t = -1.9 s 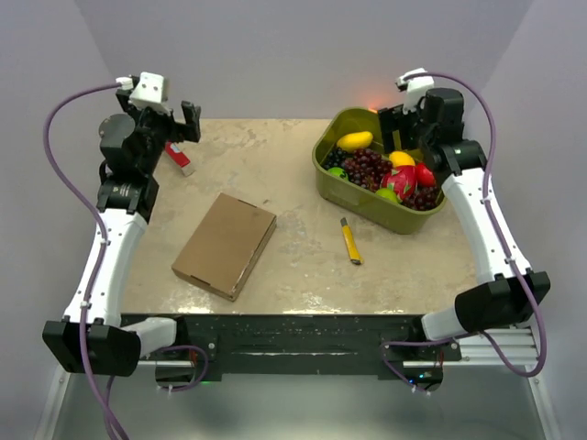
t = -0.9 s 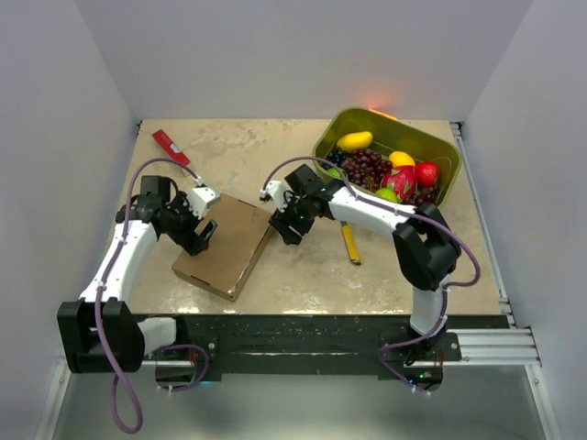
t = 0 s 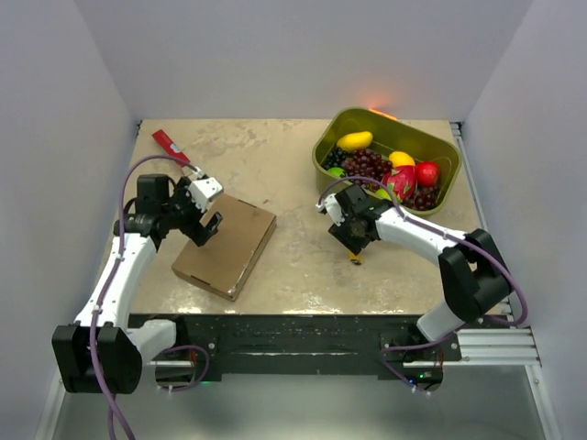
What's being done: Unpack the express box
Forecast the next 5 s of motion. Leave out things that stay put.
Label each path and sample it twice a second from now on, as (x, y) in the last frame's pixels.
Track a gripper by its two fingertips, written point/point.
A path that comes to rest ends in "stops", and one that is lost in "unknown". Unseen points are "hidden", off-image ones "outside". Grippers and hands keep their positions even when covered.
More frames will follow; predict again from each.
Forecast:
yellow utility knife: (350, 241) (351, 240) (336, 233) (307, 218) (301, 221) (301, 218) (304, 213) (309, 177) (311, 182) (309, 179) (309, 175)
robot's left gripper: (196, 206)/(216, 230) (201, 207)/(222, 229) (206, 205)/(226, 226) (255, 199)/(262, 231) (290, 203)/(289, 223) (296, 209)/(295, 217) (297, 209)/(296, 213) (291, 181)/(292, 184) (299, 192)/(299, 194) (300, 191)/(300, 194) (302, 188)/(302, 190)
robot's right gripper: (353, 248)/(362, 237) (347, 255)/(357, 243) (348, 255)/(352, 250) (314, 223)/(314, 218) (310, 229)/(310, 225) (309, 225)/(308, 220) (312, 220)/(312, 213) (324, 166)/(332, 145) (317, 177)/(318, 164) (312, 180)/(312, 178) (313, 174)/(314, 172)

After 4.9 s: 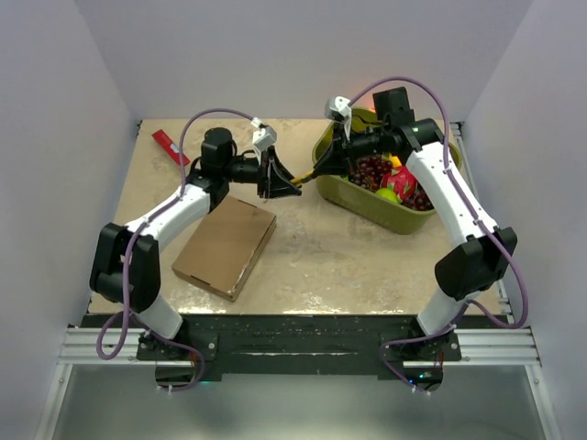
brown cardboard box: (225, 246) (225, 246) (225, 246) (225, 246) (225, 246) (225, 246) (225, 246) (228, 241) (238, 226) (241, 222) (241, 222)
yellow utility knife: (308, 176) (311, 173) (311, 165) (308, 163) (308, 161) (313, 154) (329, 145) (330, 139) (329, 139) (329, 144) (327, 153)
robot's left gripper: (301, 185)/(301, 191) (302, 191)/(302, 192) (301, 177)/(301, 179) (303, 177)/(302, 179) (303, 179)/(303, 181) (268, 159)/(273, 168) (223, 219)/(221, 247) (236, 272)/(221, 298) (257, 243)/(256, 269) (272, 156)/(285, 180) (255, 163)/(267, 178)
robot's right gripper: (314, 171)/(314, 169) (312, 176)/(314, 164) (319, 171)/(321, 157) (305, 178)/(306, 165) (304, 173)/(304, 169) (313, 149)/(316, 147) (323, 145)/(326, 143) (331, 134)/(333, 132) (323, 139)/(326, 137) (324, 141)/(327, 139) (326, 153)/(329, 151)

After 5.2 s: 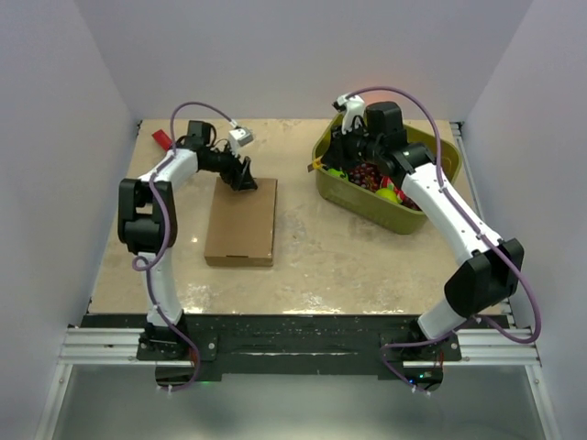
brown cardboard box: (241, 222) (237, 248) (239, 251) (244, 248) (247, 243) (247, 243) (247, 243) (252, 240) stops
yellow utility knife: (327, 159) (312, 164) (292, 163) (298, 166) (302, 164) (294, 151) (274, 169) (268, 178) (260, 177) stops
robot's left gripper: (247, 173)/(257, 186) (216, 204)/(229, 209) (210, 192)/(222, 221) (240, 260)/(229, 292) (251, 245)/(248, 273) (223, 185)/(239, 202) (214, 202)/(233, 207) (224, 203)/(232, 204) stops
robot's right gripper: (323, 159)/(326, 158) (306, 166)/(309, 165) (289, 163)/(292, 161) (295, 168)/(297, 166) (296, 170)/(298, 168) (289, 149)/(292, 147) (266, 173)/(269, 170) (264, 181)/(267, 179) (255, 178)/(258, 176) stops

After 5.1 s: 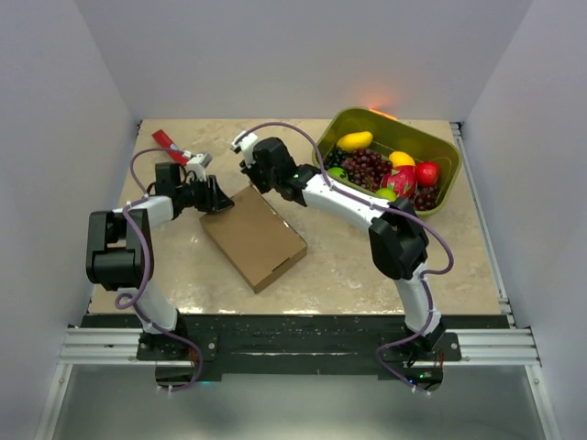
yellow utility knife: (259, 178) (260, 180) (263, 183) (270, 189) (279, 195) (289, 202) (303, 214) (312, 221) (318, 226) (328, 213) (333, 180)
robot's left gripper: (226, 203)/(232, 203) (226, 202)/(232, 203) (227, 202)/(233, 203) (228, 202)/(234, 202) (228, 202)/(233, 202) (228, 202)/(233, 202) (228, 202)/(233, 202) (227, 201)/(233, 202) (227, 201)/(233, 202) (227, 201)/(233, 201) (220, 176)/(235, 183)
robot's right gripper: (254, 179)/(256, 177) (255, 180)/(257, 178) (260, 187)/(262, 185) (270, 193)/(272, 191) (278, 202)/(281, 200) (289, 209)/(291, 207) (302, 225)/(304, 222) (312, 231)/(314, 228) (316, 238)/(319, 236) (323, 224)/(325, 221) (331, 186)/(333, 183)

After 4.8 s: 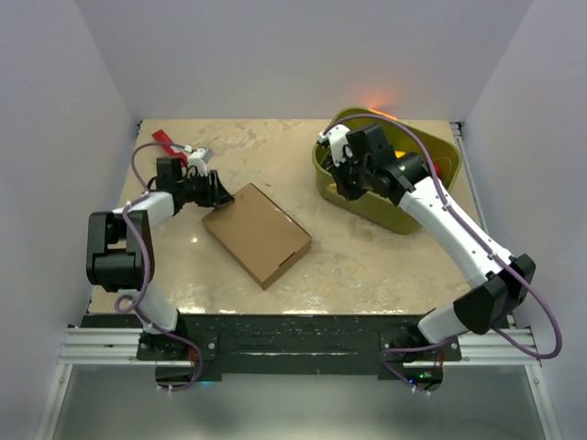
yellow utility knife: (345, 183) (308, 174) (305, 174) (304, 172) (298, 169) (295, 167) (295, 170) (297, 171) (325, 178) (340, 177) (332, 177)
robot's left gripper: (225, 197)/(233, 198) (261, 143)/(271, 167) (291, 163)/(295, 181) (298, 180)/(298, 181) (293, 175)/(293, 176) (295, 174)/(295, 175) (296, 180)/(296, 181) (295, 182)/(295, 183) (268, 162)/(280, 182) (210, 209)/(236, 214) (214, 236)/(235, 228)
robot's right gripper: (340, 190)/(343, 188) (309, 177)/(310, 173) (303, 178)/(303, 174) (302, 179)/(306, 165) (299, 183)/(305, 163) (293, 177)/(297, 163) (294, 175)/(296, 166) (296, 174)/(296, 172) (321, 176)/(323, 174) (334, 177)/(336, 176) (326, 176)/(328, 175)

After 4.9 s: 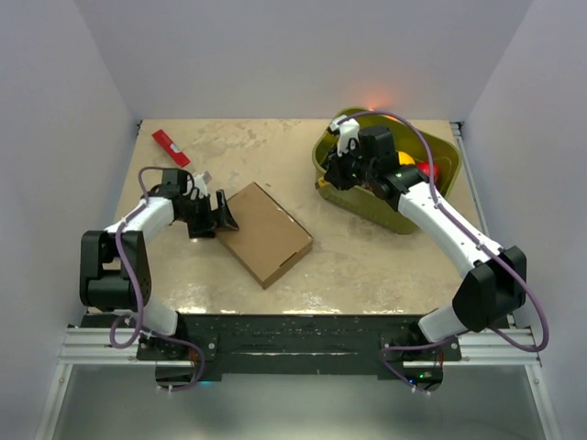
brown cardboard box: (260, 235) (253, 235) (252, 235) (249, 236) (214, 249) (193, 272) (190, 276) (191, 275) (193, 278) (194, 276) (192, 247)
yellow utility knife: (332, 177) (328, 178) (332, 192) (328, 194) (310, 193) (290, 191) (285, 177) (284, 175) (270, 184) (262, 193) (272, 192)
robot's left gripper: (214, 235)/(237, 227) (212, 232)/(217, 229) (216, 234)/(217, 233) (216, 233)/(217, 232) (206, 243)/(208, 241) (203, 241)/(207, 238) (198, 241)/(203, 237) (171, 177)/(185, 176) (149, 241)/(169, 239) (169, 241)/(174, 239) (178, 209)/(178, 209)
robot's right gripper: (327, 176)/(329, 175) (323, 177)/(326, 175) (327, 193)/(329, 191) (325, 195)/(327, 193) (309, 191)/(311, 190) (282, 193)/(283, 191) (278, 175)/(280, 173) (279, 175)/(281, 173) (264, 184)/(266, 182) (254, 194)/(256, 192) (266, 196)/(268, 194)

